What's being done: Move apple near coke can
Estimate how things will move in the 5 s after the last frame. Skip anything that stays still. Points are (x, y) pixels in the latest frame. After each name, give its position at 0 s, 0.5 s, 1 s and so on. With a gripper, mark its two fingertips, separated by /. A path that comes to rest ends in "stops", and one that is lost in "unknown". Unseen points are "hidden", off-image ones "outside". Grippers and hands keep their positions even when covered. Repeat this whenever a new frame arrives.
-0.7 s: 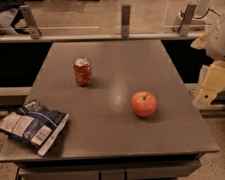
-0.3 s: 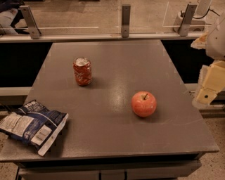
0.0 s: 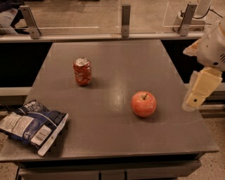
red apple: (144, 104) (144, 104) (144, 104) (144, 104) (144, 104) (144, 104) (144, 104) (143, 103) (141, 98) (137, 88) (126, 78)
robot gripper: (187, 108)/(184, 52) (167, 116)/(166, 67) (155, 120)/(154, 75) (148, 124)/(149, 79) (148, 128)/(147, 83) (147, 127)/(146, 85) (145, 122)/(145, 91) (144, 118)/(144, 94) (141, 113)/(142, 88) (137, 102)/(137, 79) (126, 91)/(127, 69)

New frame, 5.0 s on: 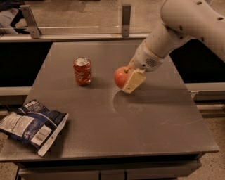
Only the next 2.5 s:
red apple: (126, 78) (110, 75) (101, 76) (98, 78) stops
robot gripper: (126, 91)/(127, 69) (111, 88)/(111, 65) (103, 88)/(103, 67) (100, 91)/(100, 70) (101, 93)/(101, 69) (102, 95)/(101, 67)

